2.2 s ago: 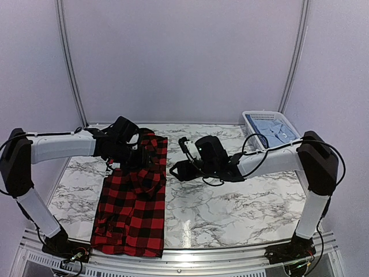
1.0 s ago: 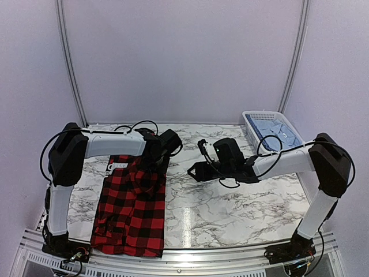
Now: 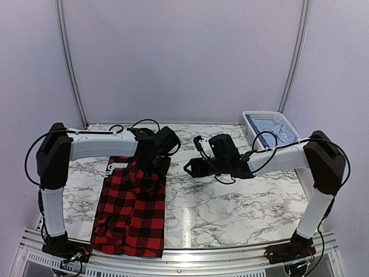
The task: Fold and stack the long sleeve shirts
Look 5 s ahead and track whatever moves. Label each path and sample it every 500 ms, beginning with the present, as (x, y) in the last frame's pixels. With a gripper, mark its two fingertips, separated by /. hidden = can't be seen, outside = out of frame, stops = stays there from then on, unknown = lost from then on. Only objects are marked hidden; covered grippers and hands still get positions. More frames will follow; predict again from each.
robot's left gripper: (154, 168)/(163, 170) (150, 167)/(159, 170) (152, 168)/(152, 168) (160, 171)/(160, 171) (161, 209)/(164, 211) (149, 188)/(158, 189) (119, 187)/(128, 184) (123, 184)/(130, 179) (128, 182)/(130, 180) (128, 179)/(128, 179) (126, 165)/(126, 165)
robot's right gripper: (185, 168)/(194, 167) (190, 171)/(200, 169) (191, 171)/(201, 169) (191, 171)/(201, 168) (190, 175)/(200, 171) (176, 196)/(185, 189) (164, 203)/(172, 197) (162, 209)/(168, 205) (164, 206)/(164, 206) (166, 204)/(166, 204) (164, 211)/(164, 211)

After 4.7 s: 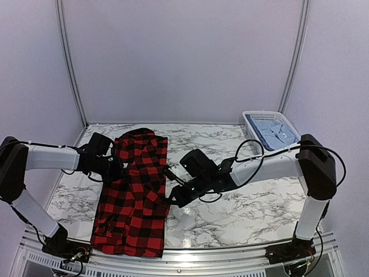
red and black plaid shirt: (134, 197) (134, 197) (134, 197) (134, 197) (134, 197) (134, 197) (136, 195) (136, 195) (136, 195) (136, 195) (142, 191)
robot's left gripper: (127, 175)/(127, 175) (126, 166)/(126, 166) (124, 175)/(127, 174) (121, 173)/(125, 170) (121, 176)/(125, 174) (132, 172)/(133, 171) (137, 173)/(138, 172) (128, 160)/(132, 157) (114, 147)/(120, 144) (111, 149)/(117, 146) (114, 151)/(120, 148)
robot's right gripper: (168, 203)/(168, 203) (160, 216)/(160, 216) (149, 227)/(149, 227) (153, 231)/(153, 231) (155, 232)/(155, 232) (160, 207)/(172, 206) (172, 163)/(182, 165) (173, 146)/(181, 148) (169, 146)/(175, 148) (161, 148)/(167, 150) (171, 149)/(171, 149)

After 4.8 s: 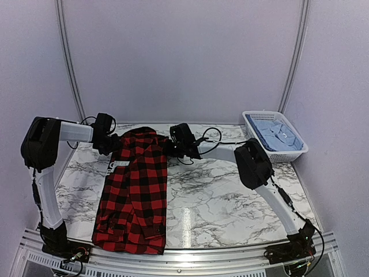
red and black plaid shirt: (136, 195) (150, 186) (159, 182) (163, 182) (164, 183) stops
robot's left gripper: (113, 149)/(118, 147) (118, 162)/(124, 160) (115, 189)/(121, 188) (122, 200)/(127, 198) (128, 212)/(134, 211) (119, 214)/(129, 211) (122, 218)/(132, 214) (130, 219)/(138, 216) (132, 220)/(139, 217) (135, 221)/(137, 220) (137, 217)/(138, 217)
robot's right gripper: (165, 150)/(165, 150) (185, 146)/(185, 146) (201, 144)/(201, 144) (202, 148)/(206, 149) (196, 174)/(201, 174) (195, 211)/(203, 210) (197, 221)/(205, 222) (195, 225)/(202, 226) (193, 225)/(199, 226) (192, 223)/(197, 224) (189, 218)/(189, 218)

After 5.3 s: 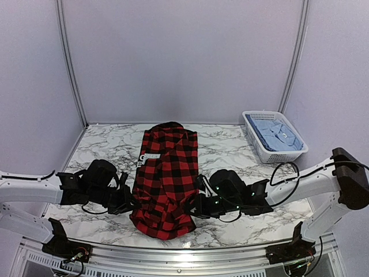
red and black plaid shirt: (167, 182) (167, 171) (168, 162) (168, 159) stops
robot's left gripper: (140, 206)/(141, 205) (142, 181)/(143, 180) (144, 167)/(144, 167) (143, 161)/(144, 160) (144, 161)/(145, 160) (138, 157)/(148, 148) (135, 153)/(147, 144) (141, 155)/(153, 147) stops
robot's right gripper: (185, 210)/(185, 210) (186, 182)/(186, 182) (190, 170)/(190, 170) (190, 161)/(190, 161) (189, 161)/(189, 161) (185, 150)/(194, 153) (188, 148)/(199, 150) (186, 166)/(196, 167) (191, 182)/(198, 182) (189, 161)/(195, 161) (189, 165)/(194, 165)

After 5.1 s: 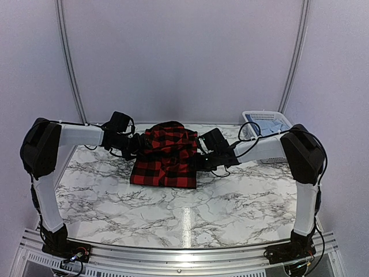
red and black plaid shirt: (166, 158) (166, 158) (166, 158) (167, 158) (167, 158) (167, 158) (167, 158) (166, 163) (165, 173) (165, 179) (165, 179)
robot's left gripper: (139, 155)/(152, 147) (139, 155)/(152, 147) (139, 155)/(152, 147) (137, 155)/(152, 146) (124, 164)/(139, 155) (127, 183)/(136, 177) (132, 185)/(137, 182) (136, 188)/(136, 188) (131, 210)/(136, 208) (123, 194)/(131, 192) (127, 166)/(135, 164)
robot's right gripper: (190, 166)/(195, 166) (191, 171)/(194, 171) (193, 171)/(193, 171) (195, 175)/(195, 175) (194, 176)/(199, 176) (188, 180)/(196, 181) (189, 188)/(199, 188) (192, 189)/(192, 189) (191, 213)/(195, 212) (191, 184)/(199, 183) (164, 163)/(171, 162)

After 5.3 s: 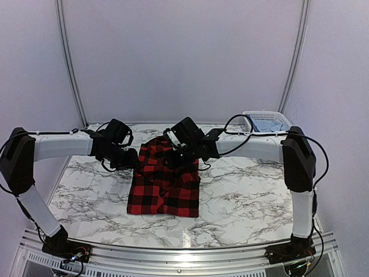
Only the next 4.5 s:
robot's left gripper: (131, 166)/(140, 165) (137, 164)/(146, 164) (139, 170)/(149, 170) (137, 180)/(143, 180) (136, 186)/(137, 186) (136, 177)/(136, 177) stops
robot's right gripper: (163, 164)/(171, 162) (163, 171)/(171, 168) (158, 178)/(167, 175) (159, 181)/(167, 178) (167, 173)/(175, 171) (166, 173)/(175, 171) (157, 178)/(166, 174) (157, 194)/(168, 191) (151, 188)/(160, 188) (153, 190)/(163, 191)

